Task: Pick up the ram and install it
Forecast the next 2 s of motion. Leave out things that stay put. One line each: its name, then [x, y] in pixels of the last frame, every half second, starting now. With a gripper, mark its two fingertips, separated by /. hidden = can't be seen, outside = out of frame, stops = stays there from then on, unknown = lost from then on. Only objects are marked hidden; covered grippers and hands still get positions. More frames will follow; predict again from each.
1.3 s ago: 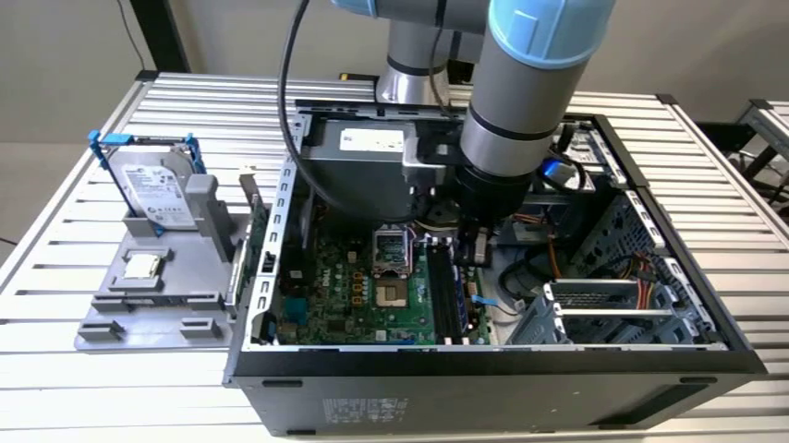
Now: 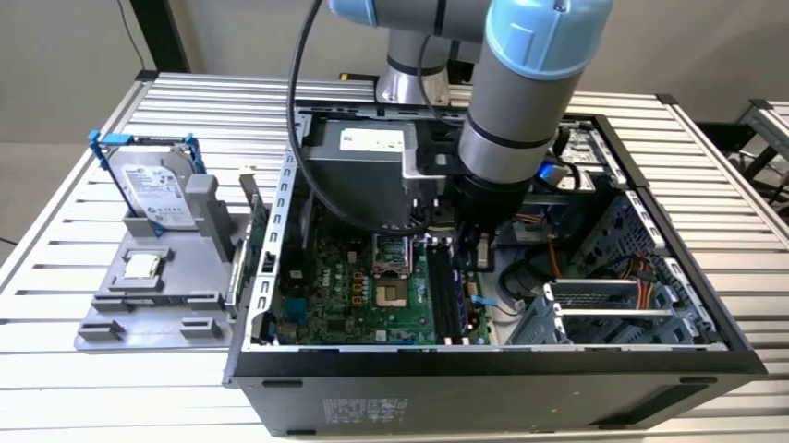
gripper: [460, 266]/[460, 266] [459, 269]/[459, 269] [462, 259]/[462, 259] [466, 248]/[466, 248] [469, 239]/[469, 239]

